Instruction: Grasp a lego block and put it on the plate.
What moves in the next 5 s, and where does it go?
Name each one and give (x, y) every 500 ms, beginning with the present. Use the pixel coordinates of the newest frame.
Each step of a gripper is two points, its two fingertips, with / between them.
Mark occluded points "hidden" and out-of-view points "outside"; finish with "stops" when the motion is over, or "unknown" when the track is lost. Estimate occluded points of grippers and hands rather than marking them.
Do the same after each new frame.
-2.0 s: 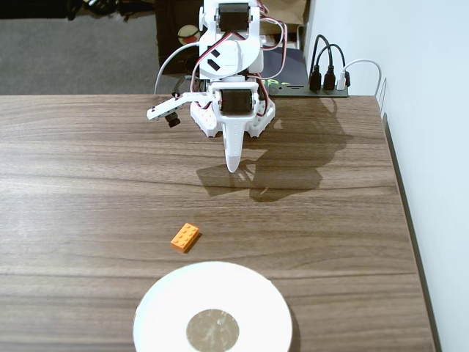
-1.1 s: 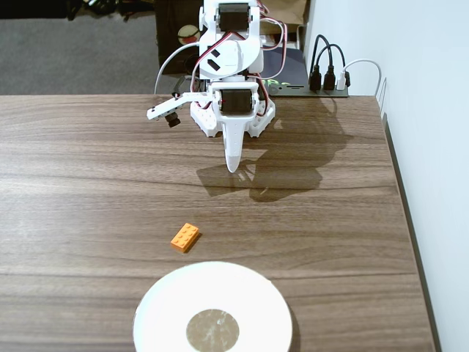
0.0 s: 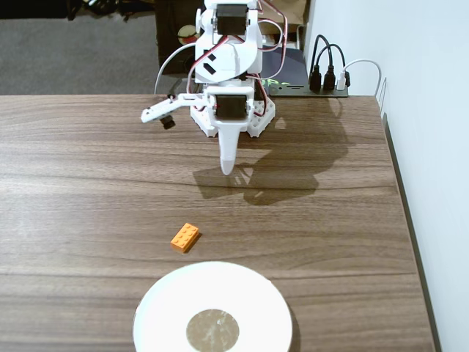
gripper: (228, 174)/(228, 174) (201, 170)/(201, 170) (163, 172)/(164, 172) (173, 186)/(173, 186) (169, 200)/(173, 202) (162, 211)/(186, 220) (161, 226)/(185, 235) (172, 234)/(196, 243) (177, 234)/(198, 242) (175, 239)/(195, 247) (174, 239)/(182, 242)

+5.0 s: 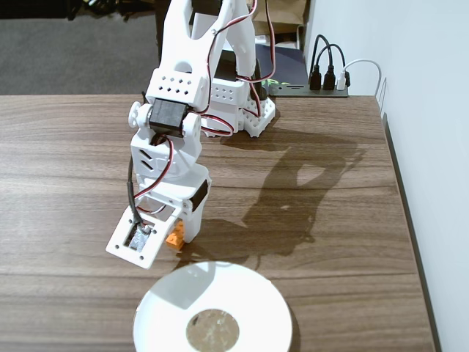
orange lego block: (177, 235) (180, 221) (177, 240) (197, 263) (225, 284) (224, 291) (224, 299) stops
gripper: (174, 239)/(182, 242) (176, 226)/(184, 229) (169, 237)/(179, 239) (192, 271)/(201, 273) (223, 287)/(233, 289) (218, 289)/(234, 293) (214, 268)/(230, 273) (206, 214)/(207, 214) (217, 186)/(217, 186) (230, 181)/(230, 181) (233, 176)/(233, 176)

